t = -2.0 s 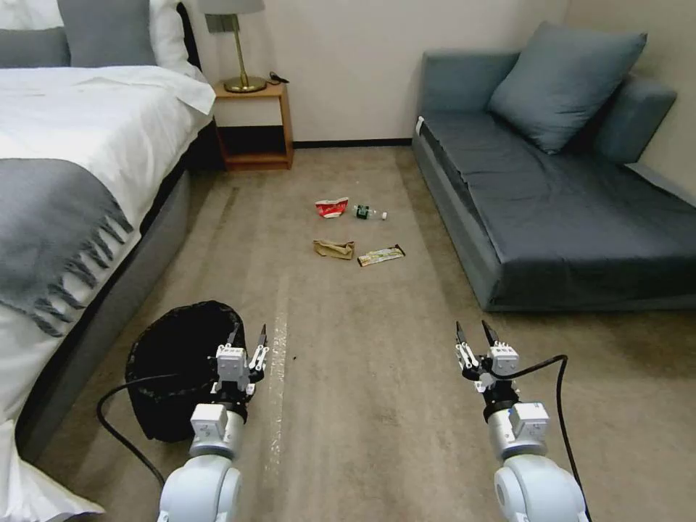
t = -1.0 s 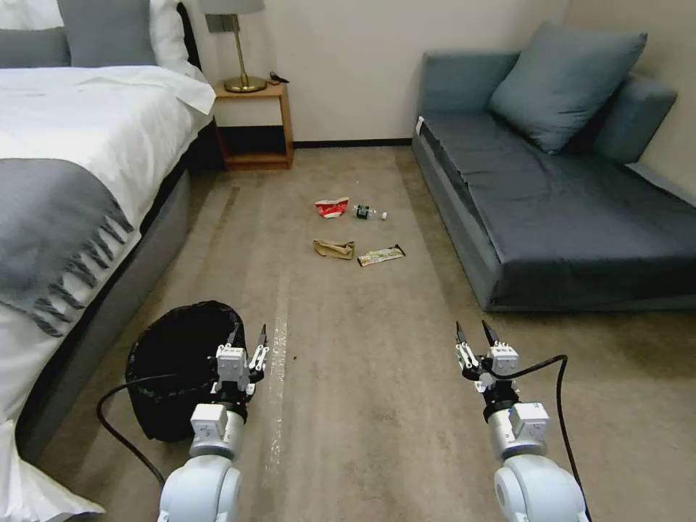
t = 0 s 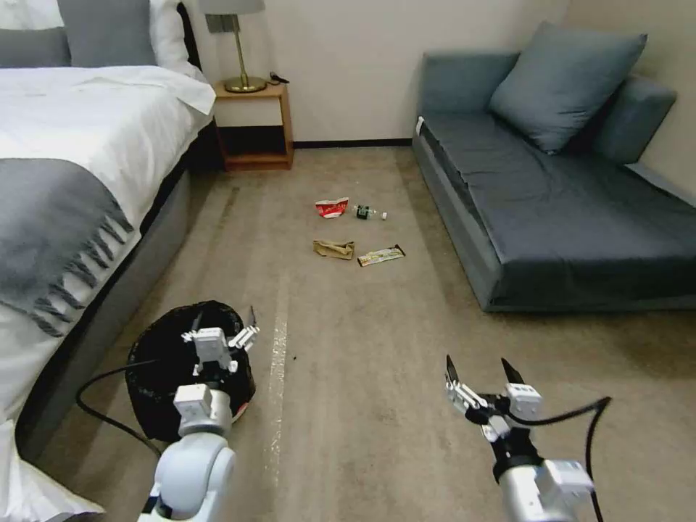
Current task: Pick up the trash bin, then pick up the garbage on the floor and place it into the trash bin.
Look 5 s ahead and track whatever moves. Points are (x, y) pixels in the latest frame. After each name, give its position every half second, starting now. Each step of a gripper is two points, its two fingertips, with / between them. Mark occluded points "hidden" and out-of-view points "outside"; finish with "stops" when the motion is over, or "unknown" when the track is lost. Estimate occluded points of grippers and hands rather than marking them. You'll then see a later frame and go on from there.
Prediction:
trash bin with black liner: (190, 371) (190, 371) (190, 371) (190, 371) (190, 371) (190, 371) (190, 371) (190, 371) (192, 368) (196, 357) (189, 346)
robot's left gripper: (203, 312)/(251, 308) (159, 297)/(207, 283) (146, 284)/(193, 273) (127, 311)/(186, 304) (93, 342)/(152, 331) (78, 364)/(136, 349) (78, 371)/(133, 354) (89, 370)/(141, 355) (110, 361)/(148, 350) (136, 361)/(147, 357) (134, 341)/(140, 340)
robot's right gripper: (506, 364)/(450, 359) (529, 379)/(467, 369) (532, 375)/(470, 365) (527, 372)/(466, 365) (527, 367)/(467, 360) (526, 366)/(466, 358) (528, 363)/(467, 355) (529, 363)/(467, 355) (527, 362)/(464, 354) stops

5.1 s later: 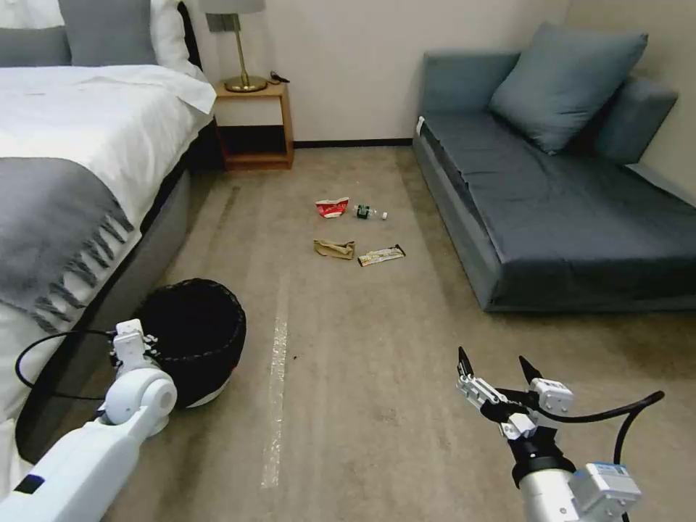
trash bin with black liner: (187, 344) (178, 344) (177, 331) (179, 329) (179, 328) (179, 327) (179, 326) stops
crumpled brown paper bag: (334, 249) (334, 249) (334, 249) (334, 249) (333, 259) (333, 270) (331, 286) (330, 308) (328, 333) (327, 361) (326, 379)
yellow snack wrapper: (382, 256) (382, 256) (382, 256) (382, 256) (382, 265) (384, 277) (385, 294) (387, 316) (389, 340) (392, 370) (395, 389)
robot's left gripper: (135, 337)/(139, 336) (135, 321)/(139, 320) (129, 306)/(133, 305) stops
robot's right gripper: (523, 360)/(463, 350) (519, 363)/(461, 352) (492, 355)/(439, 349) (490, 351)/(438, 347) (489, 353)/(437, 349) (486, 355)/(435, 351) (484, 356)/(433, 353) (481, 356)/(430, 355) (478, 357)/(428, 357) stops

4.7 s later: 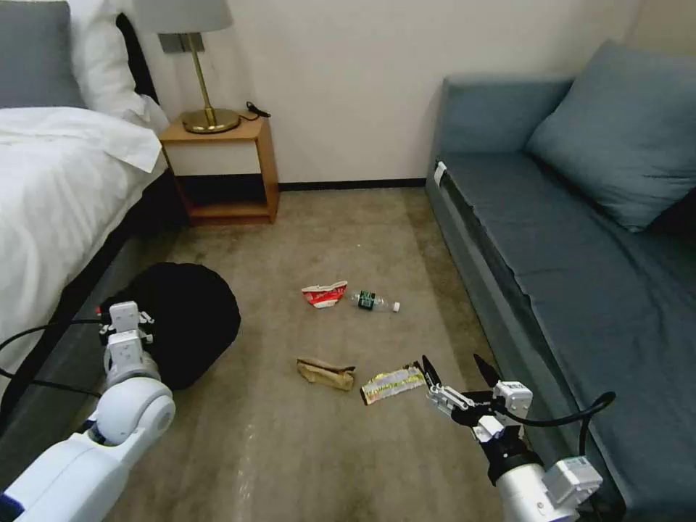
trash bin with black liner: (176, 324) (176, 321) (175, 318) (176, 314) (177, 309) (177, 301) (174, 299) (175, 302) (177, 307) stops
crumpled brown paper bag: (326, 373) (326, 383) (325, 390) (325, 390) (325, 390) (325, 390) (325, 390) (325, 390) (325, 389) (324, 385) (327, 380)
yellow snack wrapper: (394, 383) (395, 392) (397, 400) stops
robot's left gripper: (127, 304)/(131, 303) (127, 303)/(131, 302) (124, 298)/(128, 297) (126, 296)/(130, 296) (127, 287)/(131, 286) (124, 278)/(128, 277) (122, 279)/(126, 278) (123, 282)/(127, 281) (124, 286)/(129, 285) stops
robot's right gripper: (477, 358)/(426, 358) (476, 360)/(425, 360) (478, 342)/(428, 356) (453, 303)/(418, 333) (384, 301)/(358, 332) (347, 337)/(329, 373) (339, 349)/(326, 384) (342, 364)/(333, 399) (344, 372)/(338, 403) (344, 384)/(342, 397) (348, 384)/(348, 385)

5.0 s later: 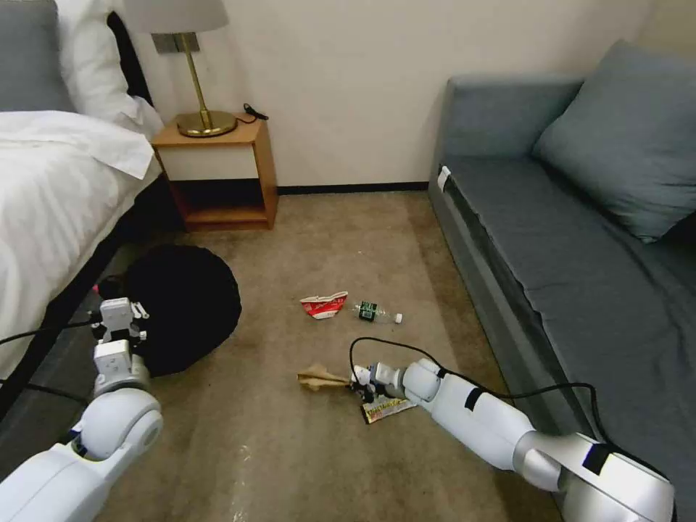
trash bin with black liner: (175, 310) (179, 310) (191, 311) (201, 311) (203, 313) (204, 315) (202, 317) (197, 320) (195, 322) stops
crumpled brown paper bag: (327, 380) (332, 303) (253, 247) (217, 267) (211, 283) (216, 326) (216, 338) (211, 340) (210, 342) stops
robot's left gripper: (123, 289)/(128, 288) (127, 289)/(132, 288) (142, 294)/(146, 293) (153, 292)/(157, 292) (156, 294)/(160, 293) (156, 296)/(160, 295) (151, 298)/(155, 297) (147, 302)/(151, 301) (146, 305)/(151, 304) stops
robot's right gripper: (348, 384)/(348, 385) (347, 314)/(346, 315) (271, 261)/(270, 262) (229, 291)/(229, 292) (240, 296)/(232, 306) (255, 290)/(233, 318) (328, 323)/(312, 361) (387, 367)/(379, 407) (391, 374)/(384, 412) (390, 380)/(384, 417) (398, 378)/(392, 409)

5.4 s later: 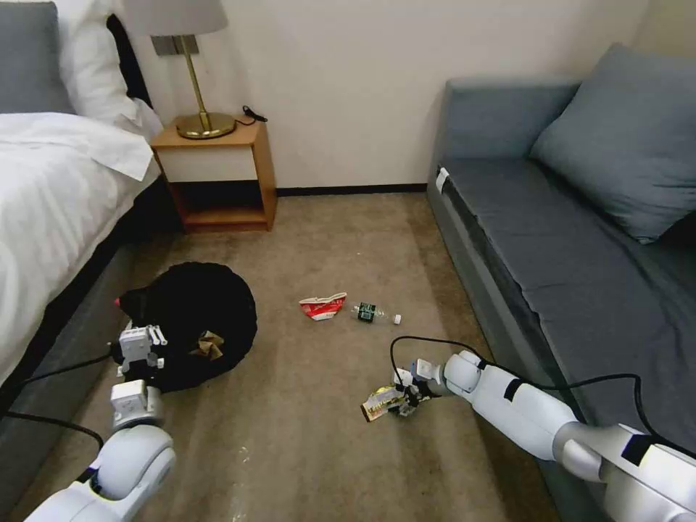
trash bin with black liner: (194, 326) (194, 324) (195, 321) (195, 322) (198, 324) (204, 325) (210, 323) (212, 319) (211, 318) (206, 317) (199, 316)
crumpled brown paper bag: (208, 346) (208, 344) (209, 341) (209, 341) (213, 343) (219, 343) (226, 341) (228, 338) (226, 337) (221, 335) (214, 333)
yellow snack wrapper: (395, 399) (395, 399) (397, 398) (397, 391) (368, 346) (301, 282) (234, 271) (207, 286) (205, 313) (202, 330) (197, 331)
robot's left gripper: (144, 309)/(148, 309) (145, 307)/(149, 306) (144, 306)/(149, 305) (144, 305)/(148, 304) (146, 309)/(151, 308) (155, 308)/(159, 307) (162, 306)/(166, 306) (164, 304)/(168, 303) (163, 302)/(167, 301) (156, 302)/(160, 301) (147, 301)/(151, 301)
robot's right gripper: (397, 381)/(393, 411) (398, 391)/(397, 410) (399, 397)/(399, 403) (397, 393)/(397, 393) (379, 358)/(379, 358) (304, 269)/(304, 269) (231, 266)/(231, 266) (218, 290)/(218, 290) (228, 293)/(216, 305) (252, 266)/(220, 293) (331, 254)/(297, 270)

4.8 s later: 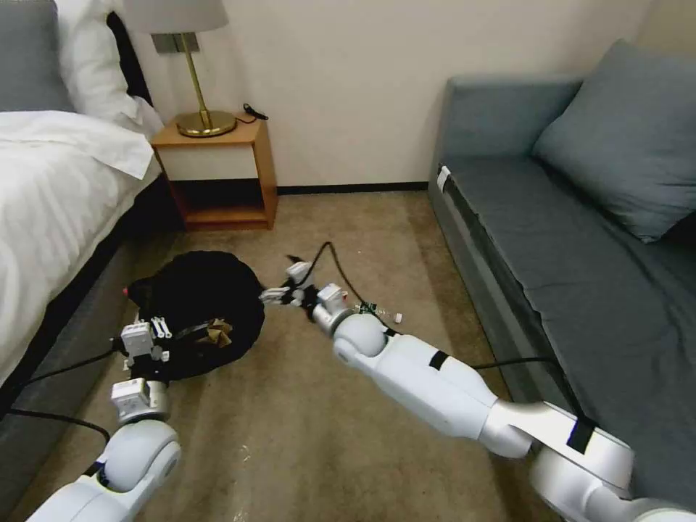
trash bin with black liner: (200, 315) (197, 316) (197, 319) (198, 321) (198, 322) (198, 322) (198, 322) (198, 323) (197, 325) (195, 329) (198, 333)
crumpled brown paper bag: (215, 333) (211, 334) (212, 336) (213, 338) (213, 339) (213, 339) (213, 339) (214, 340) (213, 342) (210, 347) (213, 349)
yellow snack wrapper: (198, 331) (195, 331) (196, 333) (196, 335) (197, 336) (197, 336) (197, 336) (197, 337) (196, 339) (195, 343) (197, 346)
robot's left gripper: (149, 301)/(153, 300) (146, 302)/(150, 301) (148, 306)/(152, 305) (149, 308)/(153, 307) (148, 307)/(152, 307) (149, 308)/(153, 307) (149, 308)/(153, 307) (150, 310)/(154, 309) (148, 310)/(152, 310) (147, 316)/(151, 315) (150, 319)/(153, 319)
robot's right gripper: (301, 255)/(266, 275) (375, 263)/(342, 273) (389, 270)/(357, 279) (389, 271)/(357, 280) (388, 271)/(355, 281) (388, 273)/(356, 282) (386, 274)/(354, 285) (386, 278)/(354, 291) (361, 291)/(335, 314) (333, 342)/(324, 376) (327, 358)/(322, 394)

